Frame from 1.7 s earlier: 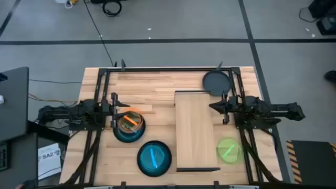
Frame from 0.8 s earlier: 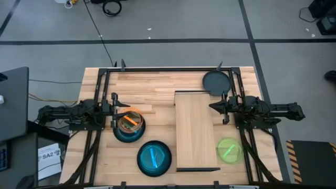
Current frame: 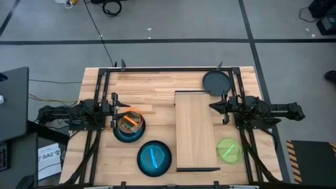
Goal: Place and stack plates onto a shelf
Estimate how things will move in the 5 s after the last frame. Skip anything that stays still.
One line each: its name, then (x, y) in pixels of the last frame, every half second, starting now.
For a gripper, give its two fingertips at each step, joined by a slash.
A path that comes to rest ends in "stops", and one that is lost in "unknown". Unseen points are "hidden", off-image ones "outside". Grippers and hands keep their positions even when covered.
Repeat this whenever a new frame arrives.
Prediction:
robot's right gripper: (209, 105)/(209, 105) (209, 105)/(209, 105) (209, 104)/(209, 103) (216, 93)/(216, 89) (221, 81)/(224, 77) (226, 71)/(232, 68) (224, 65)/(232, 64) (224, 66)/(231, 65) (228, 82)/(236, 82) (228, 93)/(234, 94) (224, 92)/(229, 93)

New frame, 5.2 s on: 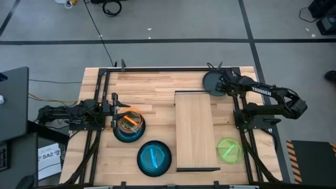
dark gray plate: (217, 83) (216, 83) (215, 84) (213, 85) (212, 85) (211, 84) (210, 82) (209, 78) (212, 68) (211, 64) (209, 62)
robot's right gripper: (224, 92)/(230, 94) (223, 90)/(228, 92) (224, 91)/(228, 92) (225, 92)/(226, 92) (225, 92)/(225, 92) (225, 89)/(225, 89) (223, 87)/(224, 87) (223, 83)/(223, 83) (225, 75)/(226, 75) (222, 69)/(222, 70) (220, 64)/(220, 64)

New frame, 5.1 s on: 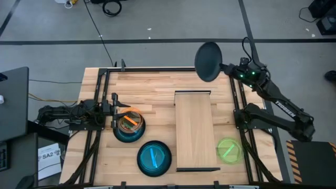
dark gray plate: (208, 62) (207, 82) (196, 107) (195, 132) (198, 146) (199, 148) (199, 149) (199, 149) (197, 148) stops
robot's right gripper: (219, 65)/(219, 65) (218, 81)/(218, 81) (205, 103)/(205, 103) (204, 124)/(204, 124) (207, 134)/(207, 133) (205, 134)/(206, 133) (205, 134)/(206, 134) (206, 134)/(206, 134) (205, 133)/(206, 133) (205, 134)/(206, 132) (206, 137)/(207, 133)

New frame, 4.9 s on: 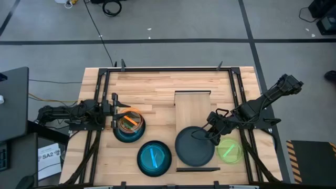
robot's left gripper: (131, 107)/(131, 113) (131, 107)/(131, 113) (131, 107)/(131, 112) (128, 100)/(129, 106) (134, 98)/(136, 103) (134, 98)/(136, 103) (133, 102)/(134, 106) (132, 103)/(133, 107) (131, 106)/(132, 110) stops
robot's right gripper: (206, 137)/(207, 133) (205, 135)/(207, 132) (205, 125)/(206, 121) (204, 117)/(205, 113) stops

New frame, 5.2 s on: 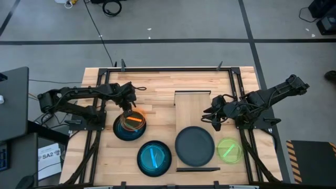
translucent orange plate: (133, 119) (134, 116) (140, 108) (150, 98) (157, 94) (161, 92) (162, 90) (163, 89) (163, 89) (163, 89) (167, 90)
robot's left gripper: (131, 108)/(131, 108) (132, 105)/(132, 105) (137, 95)/(137, 95) (144, 87)/(144, 88) (150, 85)/(150, 85) (153, 80)/(153, 80) stops
robot's right gripper: (203, 116)/(204, 112) (203, 116)/(204, 112) (203, 116)/(204, 112) (203, 116)/(204, 112) (198, 107)/(200, 103) (194, 93)/(197, 90) (181, 91)/(183, 88) (176, 89)/(179, 86) stops

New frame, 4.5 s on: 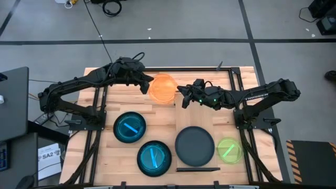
translucent orange plate: (163, 89) (167, 90) (172, 92) (177, 95) (186, 105) (190, 109) stops
robot's left gripper: (153, 79)/(154, 79) (153, 79)/(154, 80) (153, 78)/(155, 81) (153, 79)/(155, 82) (153, 79)/(155, 82) (153, 79)/(155, 82) (153, 79)/(155, 82) (153, 79)/(155, 82) (153, 79)/(155, 82) (151, 80)/(153, 83) (144, 91)/(145, 95)
robot's right gripper: (177, 87)/(177, 87) (177, 87)/(177, 87) (181, 86)/(181, 86) (191, 87)/(191, 87) (199, 97)/(199, 97) (202, 100)/(202, 100) (204, 98)/(204, 98) (204, 97)/(204, 97) (204, 98)/(205, 97) stops

